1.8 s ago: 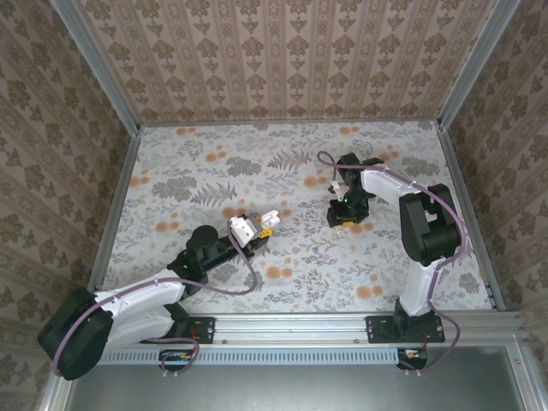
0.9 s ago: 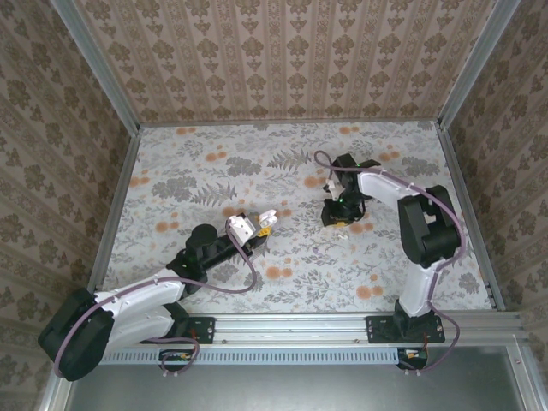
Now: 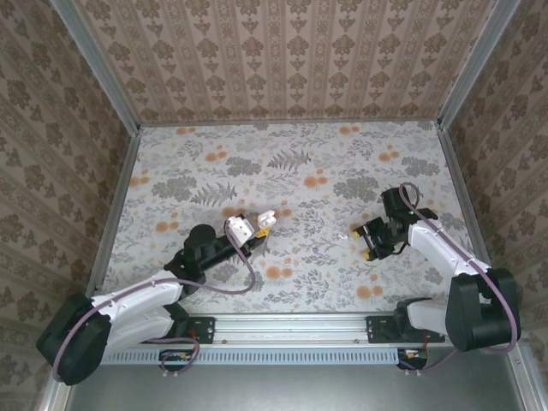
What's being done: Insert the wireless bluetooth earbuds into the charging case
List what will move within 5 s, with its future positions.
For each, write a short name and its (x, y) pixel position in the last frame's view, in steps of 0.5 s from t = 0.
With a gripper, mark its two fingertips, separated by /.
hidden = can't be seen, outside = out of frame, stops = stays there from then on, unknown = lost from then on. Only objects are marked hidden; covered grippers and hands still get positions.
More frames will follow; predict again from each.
white charging case: (266, 219) (264, 220) (261, 218) (261, 218) (261, 219) (268, 219) (280, 213) (287, 208) (291, 204) stops
white earbud: (343, 236) (343, 236) (343, 236) (343, 236) (344, 234) (345, 228) hidden hidden hidden hidden (303, 193)
robot's left gripper: (264, 223)/(267, 227) (261, 224)/(265, 229) (258, 222)/(262, 226) (258, 222)/(262, 226) (258, 222)/(261, 227) (264, 225)/(268, 230) (279, 217)/(282, 221) (286, 212)/(288, 216) (290, 210)/(292, 214) (290, 206)/(292, 209) (291, 205)/(294, 209)
robot's right gripper: (355, 238)/(362, 252) (347, 233)/(350, 246) (344, 232)/(346, 243) (345, 231)/(346, 242) (345, 235)/(346, 242) (347, 226)/(348, 233) (338, 215)/(341, 221) (325, 192)/(329, 195) (313, 180)/(318, 181) (306, 187)/(311, 184) (303, 195)/(307, 192)

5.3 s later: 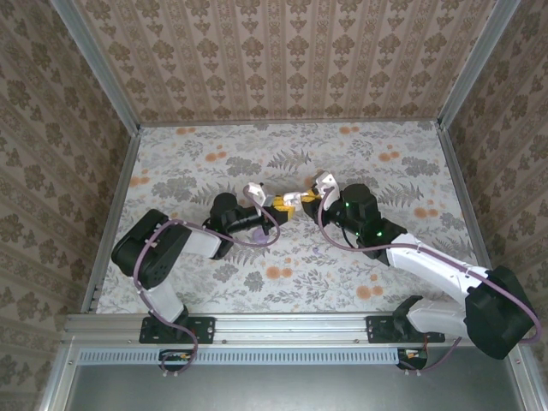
white charging case: (292, 199) (292, 199) (292, 199) (292, 199) (291, 199) (292, 200) (295, 204) (298, 210) (300, 215) stops
white earbud: (300, 195) (299, 196) (299, 196) (297, 197) (295, 198) (295, 198) (296, 203) (299, 209) (301, 213) stops
robot's left gripper: (292, 204)/(294, 208) (292, 203)/(294, 207) (293, 204)/(295, 208) (293, 204)/(295, 208) (292, 204)/(294, 208) (293, 205)/(295, 210) (293, 210)/(295, 215) (294, 213)/(296, 219) (297, 217)/(299, 223) stops
robot's right gripper: (302, 198)/(306, 194) (303, 199)/(307, 195) (302, 198)/(307, 194) (302, 201)/(306, 197) (300, 202)/(305, 197) (296, 205)/(304, 197) (308, 201)/(325, 189) (313, 212)/(332, 197) (317, 217)/(327, 212) (313, 221)/(318, 222) (310, 223)/(315, 224)

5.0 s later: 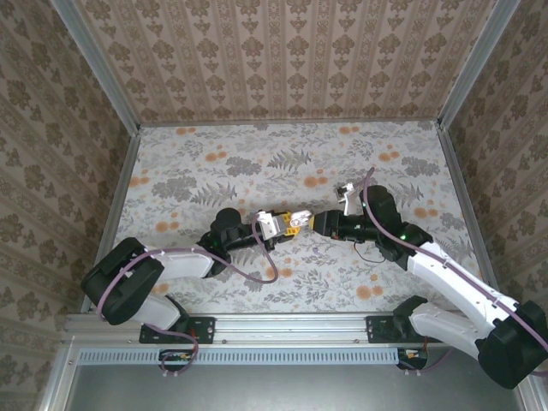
robot's right gripper: (310, 223)/(315, 224) (309, 220)/(313, 221) (308, 219)/(311, 220) (307, 219)/(313, 220) (316, 231)/(326, 219) (310, 245)/(317, 214) (302, 238)/(303, 212) (306, 241)/(306, 225) (314, 242)/(316, 225) (309, 235)/(310, 221) (303, 233)/(303, 227)

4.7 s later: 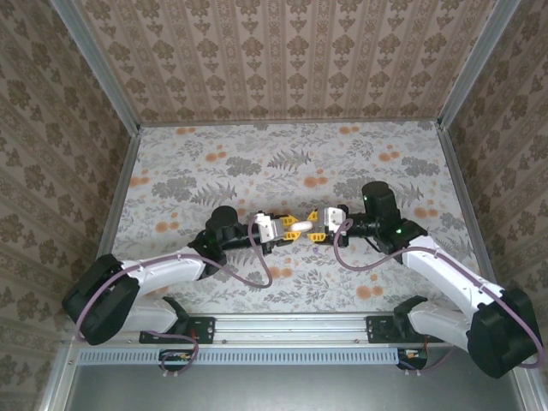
white charging case: (301, 226) (300, 230) (308, 233) (318, 226) (324, 221) (325, 216) (328, 218) stops
robot's left gripper: (299, 225)/(300, 231) (297, 228)/(299, 236) (286, 216)/(294, 238) (258, 211)/(276, 228) (249, 212)/(268, 228) (245, 215)/(264, 231) (244, 214)/(262, 229) (246, 210)/(264, 225) (248, 200)/(267, 212) (242, 203)/(262, 207) (247, 214)/(266, 216)
robot's right gripper: (307, 235)/(307, 222) (304, 234)/(303, 228) (314, 237)/(313, 230) (326, 235)/(328, 229) (332, 224)/(334, 220) (331, 216)/(333, 213) (333, 220)/(336, 217) (335, 221)/(339, 218) (335, 217)/(341, 213) (322, 196)/(329, 193) (316, 201)/(327, 201)

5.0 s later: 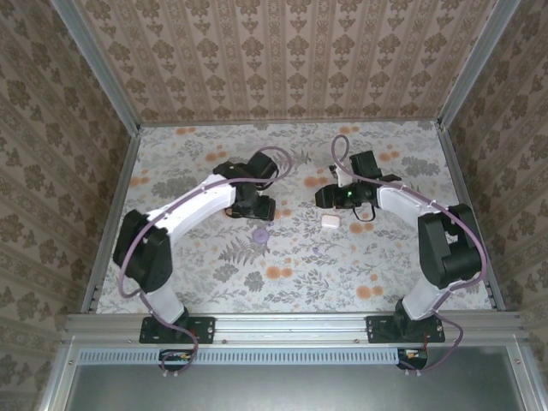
robot's left gripper: (247, 214)/(267, 216) (248, 230)/(268, 234) (251, 236)/(269, 240) (255, 237)/(266, 240) (253, 237)/(268, 240) (254, 238)/(267, 241) (254, 228)/(267, 233) (267, 229)/(276, 239) (275, 232)/(280, 244) stops
robot's right gripper: (316, 201)/(327, 201) (314, 199)/(326, 199) (314, 200)/(327, 199) (319, 199)/(332, 196) (322, 201)/(336, 198) (323, 200)/(336, 197) (321, 200)/(334, 197) (311, 211)/(321, 211) (292, 220)/(299, 221) (285, 231)/(291, 231) (282, 236)/(287, 235)

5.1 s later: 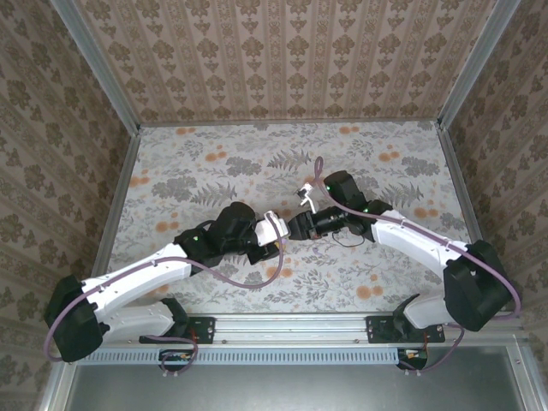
round purple charging case: hidden (285, 232) (293, 226) (301, 234) (301, 244) (296, 247) (291, 248) (290, 251) (288, 250) (287, 247) (286, 242)
robot's left gripper: (277, 232)/(282, 244) (274, 228)/(282, 247) (271, 227)/(280, 253) (284, 235)/(287, 261) (285, 237)/(286, 260) (288, 242)/(288, 260) (288, 247)/(288, 260) (288, 249)/(287, 257) (286, 248)/(286, 254) (285, 246)/(286, 251) (284, 243)/(285, 248)
robot's right gripper: (281, 236)/(286, 236) (280, 238)/(283, 238) (297, 229)/(299, 226) (305, 239)/(305, 232) (308, 251)/(306, 244) (302, 253)/(300, 245) (297, 253)/(295, 246) (296, 255)/(294, 248) (299, 251)/(296, 231) (295, 244)/(294, 224) (295, 246)/(292, 223)

